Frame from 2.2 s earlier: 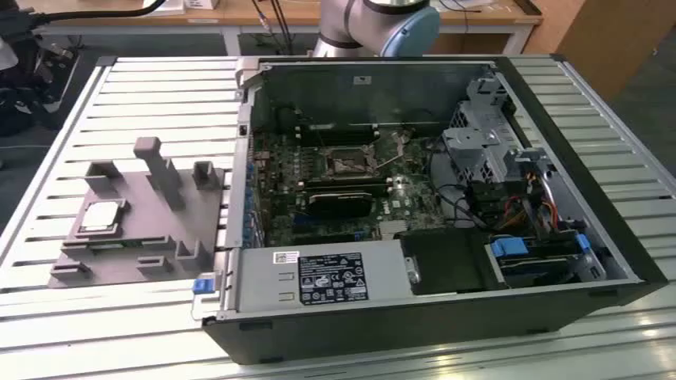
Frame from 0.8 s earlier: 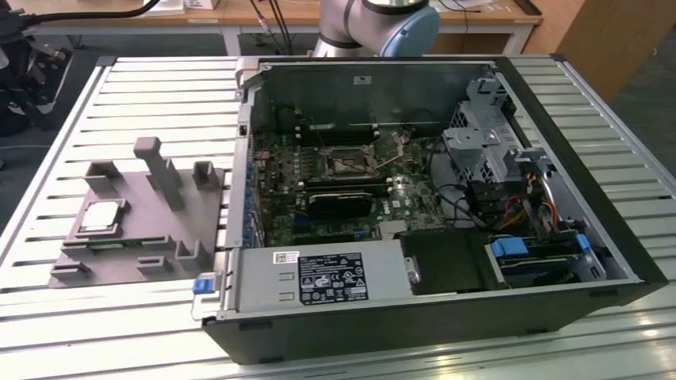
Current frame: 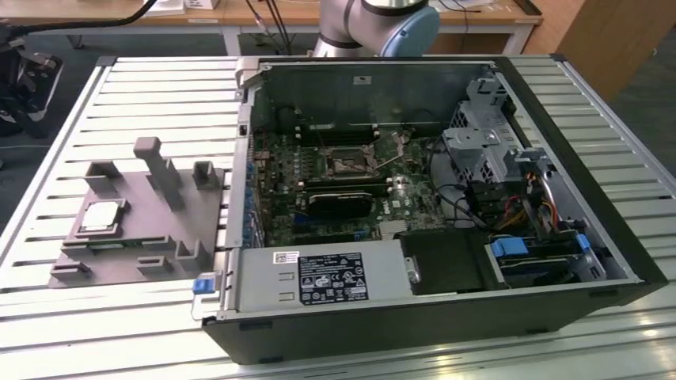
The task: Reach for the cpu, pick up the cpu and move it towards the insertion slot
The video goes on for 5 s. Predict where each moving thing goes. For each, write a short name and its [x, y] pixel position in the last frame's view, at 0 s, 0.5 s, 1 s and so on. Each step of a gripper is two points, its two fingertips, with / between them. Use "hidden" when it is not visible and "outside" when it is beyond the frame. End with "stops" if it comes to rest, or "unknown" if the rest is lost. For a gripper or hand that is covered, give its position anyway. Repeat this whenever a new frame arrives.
gripper: [47, 137]/[46, 137] [48, 144]/[47, 144] [56, 149]/[47, 150] [70, 154]/[40, 155] [79, 160]/[33, 162] [84, 165]/[33, 167] [88, 170]/[37, 173] [94, 174]/[37, 177] [99, 182]/[40, 183] [100, 187]/[42, 189] [101, 191]/[43, 192]

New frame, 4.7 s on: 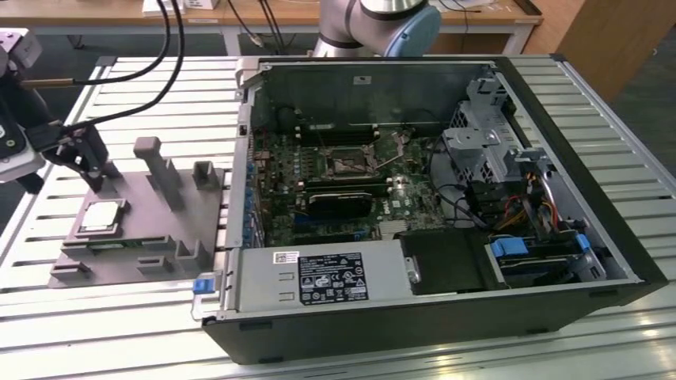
gripper: [101, 189]/[42, 190] [103, 192]/[45, 194] [106, 196]/[50, 198] [109, 200]/[54, 201] [112, 203]/[58, 205] [116, 206]/[62, 208] [119, 208]/[66, 210] [121, 210]/[69, 211] [123, 212]/[73, 214] stops

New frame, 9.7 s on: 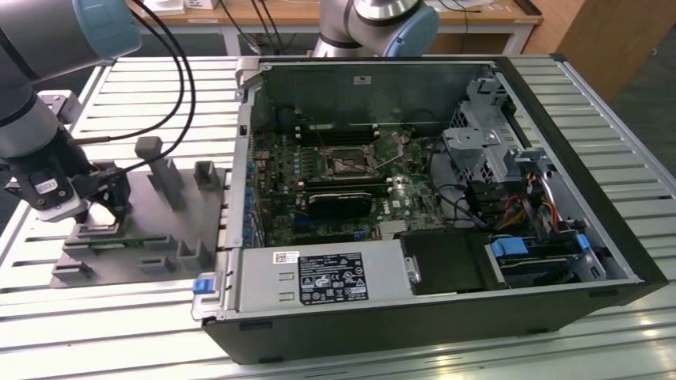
silver square CPU: [101, 215] [101, 214] [100, 213] [99, 212] [98, 210] [96, 208] [94, 205] [92, 202] [90, 200] stops
gripper: [122, 215]/[86, 217] [122, 215]/[86, 216] [120, 215]/[88, 217] [120, 213]/[88, 215] [118, 211]/[86, 213] [116, 209]/[84, 211] [114, 206]/[81, 208] [112, 204]/[78, 205] [111, 202]/[77, 204] stops

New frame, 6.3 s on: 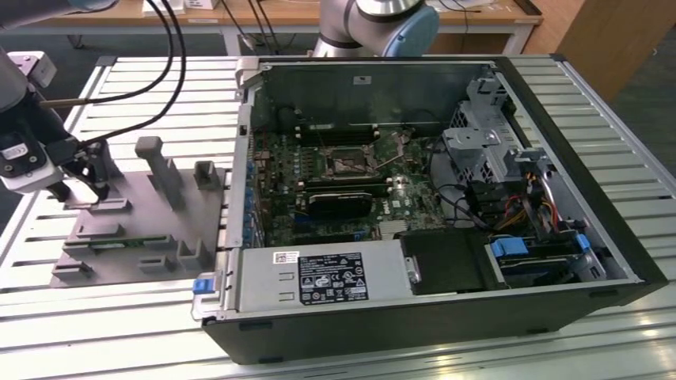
silver square CPU: [82, 193] [80, 191] [77, 189] [74, 187] [72, 185] [71, 182] [69, 177] [65, 173] [58, 166] [47, 156] [35, 144]
gripper: [105, 195]/[70, 196] [103, 193]/[68, 194] [102, 191]/[66, 193] [100, 189]/[64, 190] [98, 187]/[62, 188] [96, 184]/[60, 186] [94, 181]/[57, 183] [91, 178]/[54, 179] [85, 171]/[46, 172] [75, 160]/[35, 161] [65, 148]/[22, 149]

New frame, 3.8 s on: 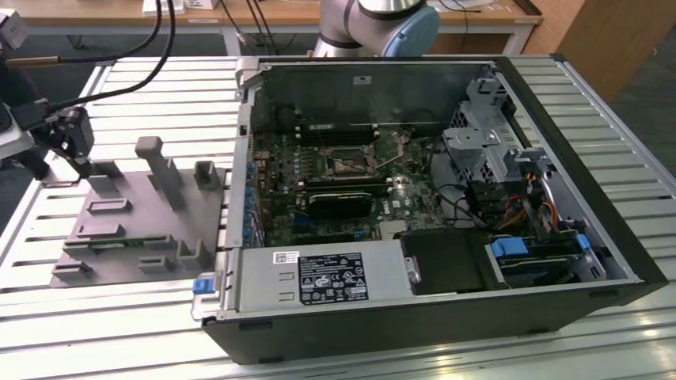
silver square CPU: [62, 170] [51, 160] [40, 149] [27, 135] [14, 122] [10, 117] [14, 115] [24, 114] [35, 113] [46, 111] [57, 110]
gripper: [88, 174]/[49, 175] [79, 164]/[40, 166] [69, 152]/[27, 154] [59, 140]/[15, 141] [48, 127]/[3, 128] [43, 120]/outside [52, 120]/[5, 120] [62, 120]/[16, 120] [76, 119]/[30, 120] [75, 115]/[28, 116] [83, 115]/[37, 116]

